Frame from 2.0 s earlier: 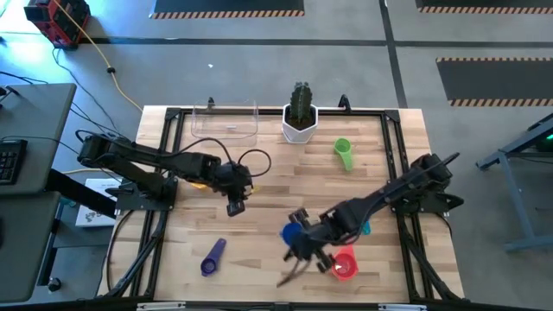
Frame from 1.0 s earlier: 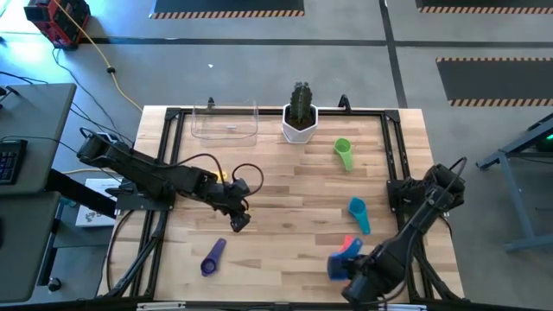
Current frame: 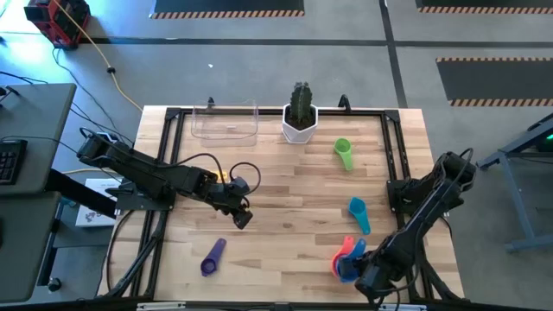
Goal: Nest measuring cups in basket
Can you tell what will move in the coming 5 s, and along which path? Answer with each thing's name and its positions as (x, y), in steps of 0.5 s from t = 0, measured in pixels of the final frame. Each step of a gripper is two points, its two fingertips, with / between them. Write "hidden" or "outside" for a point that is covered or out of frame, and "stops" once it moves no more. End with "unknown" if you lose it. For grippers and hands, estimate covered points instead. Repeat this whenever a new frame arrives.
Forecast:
blue measuring cup: (350, 263) (349, 263) (348, 262) (346, 262) (346, 262) (346, 261) (338, 258) (315, 247) (304, 239) stops
red measuring cup: (345, 261) (345, 261) (345, 261) (345, 261) (345, 261) (345, 261) (336, 258) (314, 247) (303, 241) stops
robot's left gripper: (247, 212)/(251, 216) (247, 212)/(251, 216) (247, 212)/(251, 216) (247, 212)/(251, 216) (247, 212)/(251, 216) (251, 212)/(254, 217) (251, 212)/(253, 218) (250, 212)/(252, 218) (249, 213)/(251, 219) (236, 209)/(238, 215) (212, 198)/(215, 205)
robot's right gripper: (360, 271)/(360, 271) (360, 270)/(360, 270) (359, 268)/(355, 268) (354, 260)/(350, 258) (366, 262)/(364, 257) (363, 264)/(364, 259) (346, 266)/(348, 262) (318, 263)/(321, 260) (306, 253)/(309, 251) (306, 254)/(309, 252) (309, 234)/(312, 232)

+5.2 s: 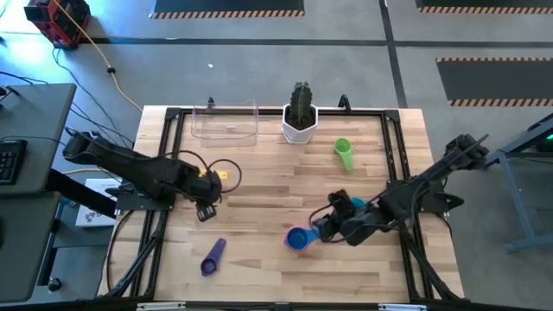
yellow measuring cup: (206, 179) (206, 179) (206, 179) (206, 179) (206, 179) (208, 179) hidden hidden (268, 217) (262, 216) (250, 212)
robot's left gripper: (208, 195)/(211, 201) (204, 185)/(206, 192) (203, 177)/(207, 182) (201, 179)/(206, 184) (206, 181)/(211, 186) (207, 184)/(209, 186) (218, 193)/(218, 193) (256, 215)/(257, 215) (277, 228)/(277, 229) (265, 226)/(265, 226) (250, 221)/(250, 222)
robot's right gripper: (314, 223)/(317, 221) (325, 196)/(328, 195) (330, 188)/(334, 187) (330, 189)/(333, 187) (330, 189)/(333, 187) (330, 189)/(333, 187) (328, 187)/(332, 186) (326, 190)/(330, 189) (326, 196)/(330, 194) (326, 225)/(329, 223) (317, 254)/(320, 251)

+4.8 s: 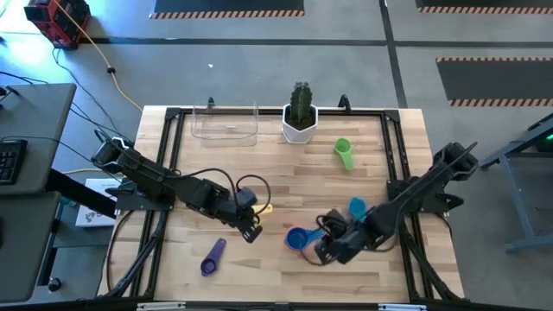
blue measuring cup: (302, 238) (302, 238) (302, 238) (300, 235) (293, 229) (286, 223) (281, 218) stops
red measuring cup: (302, 238) (302, 238) (302, 238) (299, 236) (293, 230) (286, 225) (280, 220) stops
yellow measuring cup: (252, 213) (247, 211) (247, 210) (249, 201) (251, 198) (253, 197) (256, 197) (269, 204) (274, 209) (275, 212) (276, 214)
robot's left gripper: (253, 222)/(254, 223) (249, 221)/(250, 221) (250, 220)/(250, 220) (251, 211)/(252, 212) (254, 199)/(255, 199) (254, 198)/(254, 198) (258, 209)/(258, 210) (273, 215)/(274, 215) (278, 221)/(278, 222) (278, 223)/(278, 224) (273, 222)/(273, 222)
robot's right gripper: (319, 245)/(322, 242) (311, 261)/(314, 258) (308, 250)/(311, 246) (304, 248)/(307, 245) (294, 237)/(297, 234) (282, 235)/(285, 233) (284, 237)/(287, 234) (287, 230)/(290, 226) stops

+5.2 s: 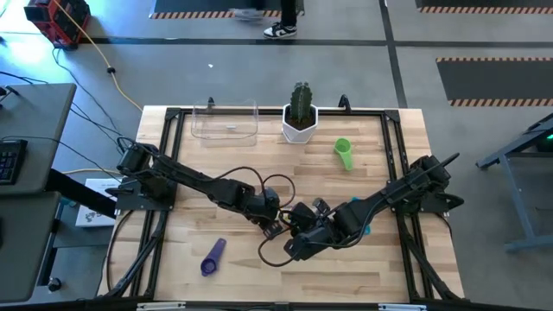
robot's left gripper: (272, 221)/(274, 223) (272, 218)/(274, 222) (248, 206)/(251, 209) (241, 184)/(243, 188) (240, 177)/(242, 181) (238, 174)/(239, 177) (238, 175)/(239, 179) (237, 175)/(238, 179) (237, 173)/(239, 177) (237, 168)/(239, 171) (237, 166)/(239, 169)
robot's right gripper: (290, 228)/(293, 224) (290, 229)/(293, 225) (292, 239)/(295, 235) (285, 232)/(288, 229) (282, 222)/(285, 219) (283, 224)/(286, 221) (288, 207)/(291, 205) (311, 181)/(315, 178) (324, 158)/(327, 154) (337, 155)/(340, 152) (333, 150)/(337, 147)

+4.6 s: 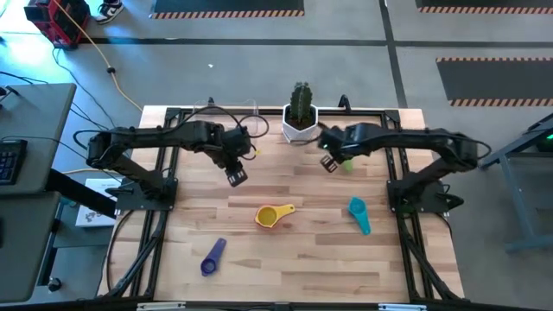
green measuring cup: (344, 152) (344, 152) (344, 152) (345, 153) (347, 155) (345, 168) (322, 175) (287, 187) (271, 202) (271, 213) (272, 213)
robot's left gripper: (237, 167)/(239, 170) (237, 166)/(239, 169) (237, 164)/(239, 167) (237, 163)/(239, 166) (237, 163)/(239, 166) (237, 163)/(239, 166) (237, 177)/(239, 180) (236, 185)/(237, 189) stops
robot's right gripper: (336, 154)/(339, 151) (332, 150)/(337, 147) (335, 149)/(341, 145) (335, 155)/(340, 150) (338, 154)/(339, 154) (337, 164)/(337, 164) (316, 182)/(316, 181) (286, 194)/(286, 194) (274, 212)/(274, 212) (275, 220)/(274, 220) (275, 220)/(274, 219)

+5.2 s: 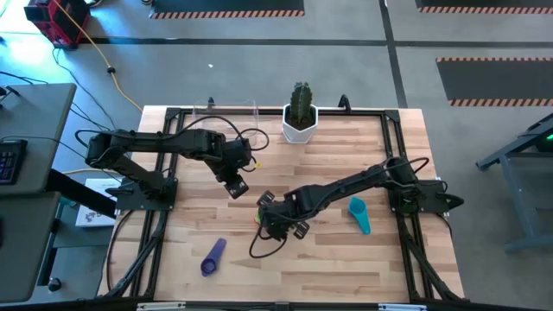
teal measuring cup: (359, 213) (359, 213) (359, 213) (359, 213) (359, 213) (359, 213) (359, 213) (359, 214) (354, 216) (335, 209) (304, 190)
robot's right gripper: (275, 220)/(273, 218) (276, 217)/(274, 214) (296, 210)/(296, 206) (315, 207)/(316, 204) (334, 203)/(336, 201) (346, 206)/(351, 203) (346, 211)/(352, 206) (348, 214)/(353, 210) (351, 215)/(351, 215) (323, 207)/(323, 207) (298, 194)/(298, 194)

